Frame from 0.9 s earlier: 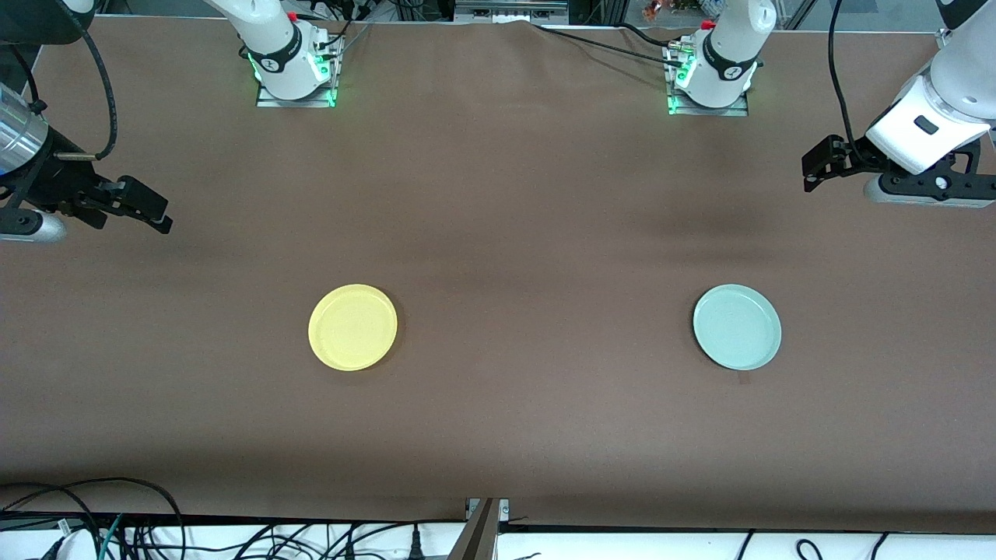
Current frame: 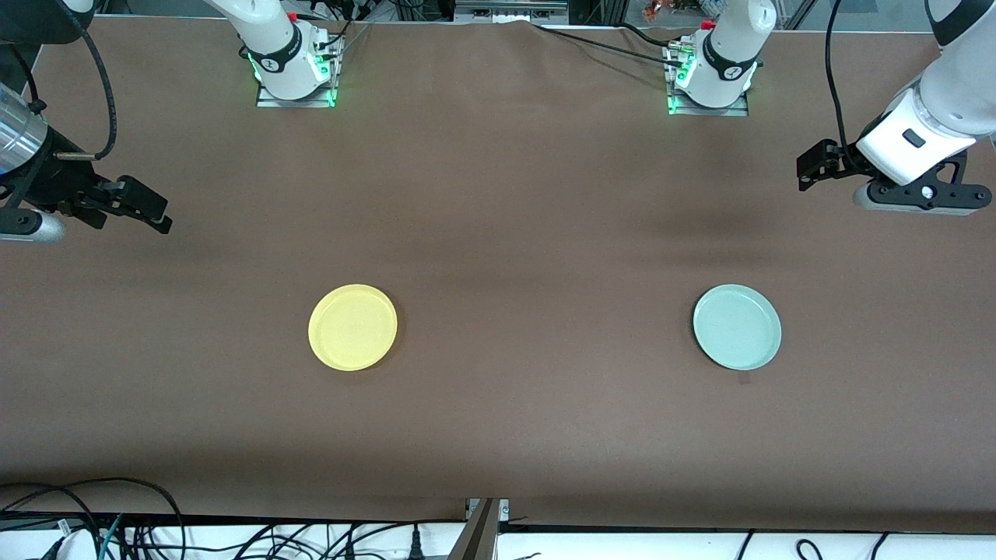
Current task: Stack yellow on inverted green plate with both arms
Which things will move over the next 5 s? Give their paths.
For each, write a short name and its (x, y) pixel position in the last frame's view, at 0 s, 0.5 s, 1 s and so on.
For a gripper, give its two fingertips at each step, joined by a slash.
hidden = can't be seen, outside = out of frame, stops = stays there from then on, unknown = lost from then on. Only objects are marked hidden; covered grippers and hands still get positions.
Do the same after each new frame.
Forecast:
pale green plate: (736, 327) (736, 327) (736, 327) (736, 327) (736, 327) (732, 329) (719, 329) (672, 315) (642, 302) (607, 291) (563, 282)
robot's left gripper: (802, 185)/(865, 189) (801, 246)/(857, 248) (774, 319)/(821, 325) (754, 337)/(795, 349) (759, 348)/(775, 354) (777, 359)/(778, 360) (761, 351)/(762, 351) (689, 319)/(690, 320) (650, 297)/(650, 297) (613, 279)/(619, 279) (531, 270)/(568, 273)
robot's right gripper: (105, 223)/(165, 228) (105, 223)/(165, 228) (105, 223)/(164, 228) (105, 224)/(165, 228) (106, 224)/(166, 228) (105, 227)/(167, 225) (128, 228)/(187, 216) (182, 264)/(233, 252) (238, 312)/(283, 302) (278, 337)/(313, 331) (298, 335)/(308, 334)

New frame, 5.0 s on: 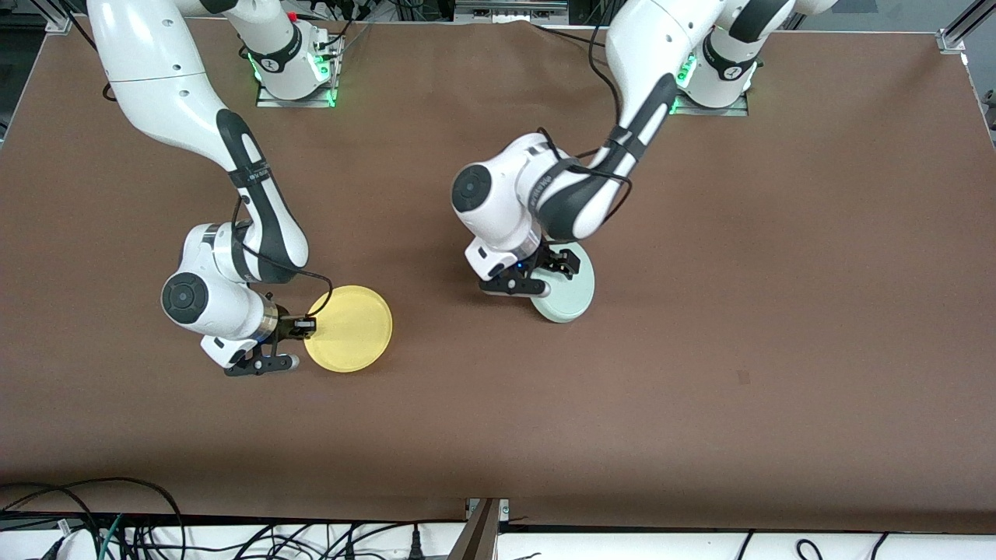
yellow plate: (347, 328) (353, 333) (360, 338) (453, 314) (560, 284) (572, 283) stops
robot's left gripper: (529, 271)/(568, 273) (522, 292)/(564, 290) (574, 324)/(619, 318) (752, 300)/(810, 300) (828, 235)/(898, 239) (850, 188)/(917, 188) (839, 182)/(904, 184) (831, 202)/(895, 204) (820, 199)/(885, 204) stops
robot's right gripper: (299, 335)/(307, 334) (299, 335)/(300, 334) (305, 340)/(306, 340) (404, 320)/(405, 320) (519, 271)/(520, 272) (531, 274)/(531, 274) (523, 279)/(538, 281) (407, 305)/(450, 318) (263, 243)/(311, 256) (157, 201)/(209, 209) (110, 172)/(168, 170)

